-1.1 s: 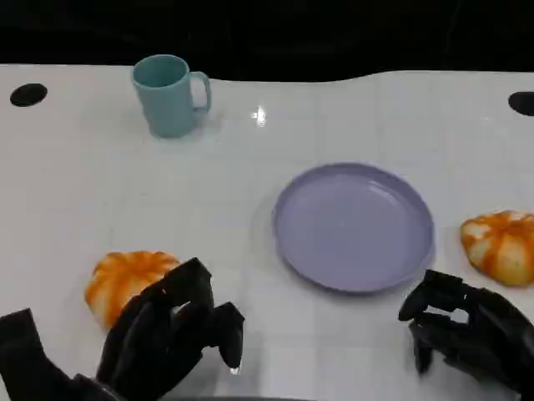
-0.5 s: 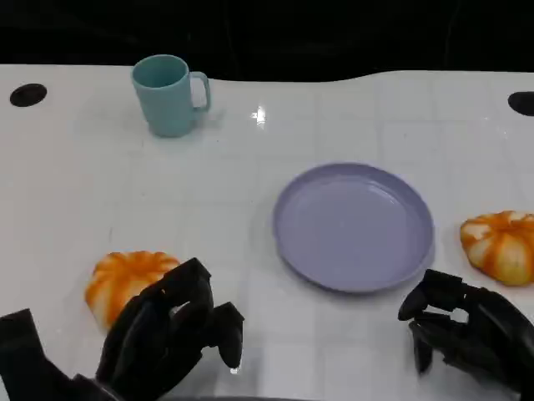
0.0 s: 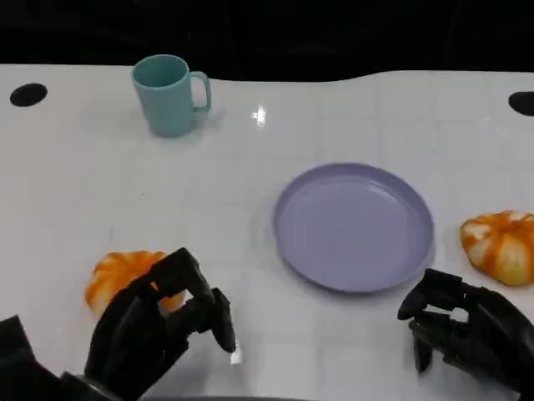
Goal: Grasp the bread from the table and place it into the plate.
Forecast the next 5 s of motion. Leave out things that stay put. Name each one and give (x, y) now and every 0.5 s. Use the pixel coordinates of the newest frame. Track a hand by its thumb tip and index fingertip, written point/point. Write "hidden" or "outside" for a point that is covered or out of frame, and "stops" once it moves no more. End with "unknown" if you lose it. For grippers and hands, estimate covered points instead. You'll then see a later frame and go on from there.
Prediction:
orange striped bread: (135, 292) (135, 292) (135, 292) (135, 292) (135, 291) (137, 288) (142, 284) (148, 278) (178, 238) (232, 213) (291, 196)
left robot hand: (232, 352)/(216, 310) (211, 322)/(224, 260) (185, 331)/(209, 244) (160, 346)/(189, 244) (141, 340)/(177, 249) (138, 330)/(173, 257) (149, 318)/(177, 265) (161, 305)/(182, 269) (189, 265)/(209, 230) (245, 240)/(263, 203) (301, 225)/(319, 186)

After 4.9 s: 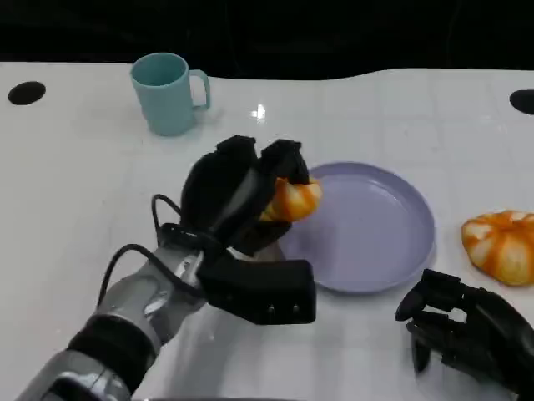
orange striped bread: (279, 195) (323, 198) (340, 198) (326, 220) (324, 224) stops
left robot hand: (290, 224)/(307, 185) (331, 226)/(350, 188) (346, 229)/(368, 188) (340, 246)/(378, 175) (342, 237)/(379, 154) (328, 234)/(360, 152) (332, 228)/(345, 170) (291, 254)/(300, 230) (252, 309)/(255, 268) (251, 322)/(247, 278) (250, 330)/(245, 288)

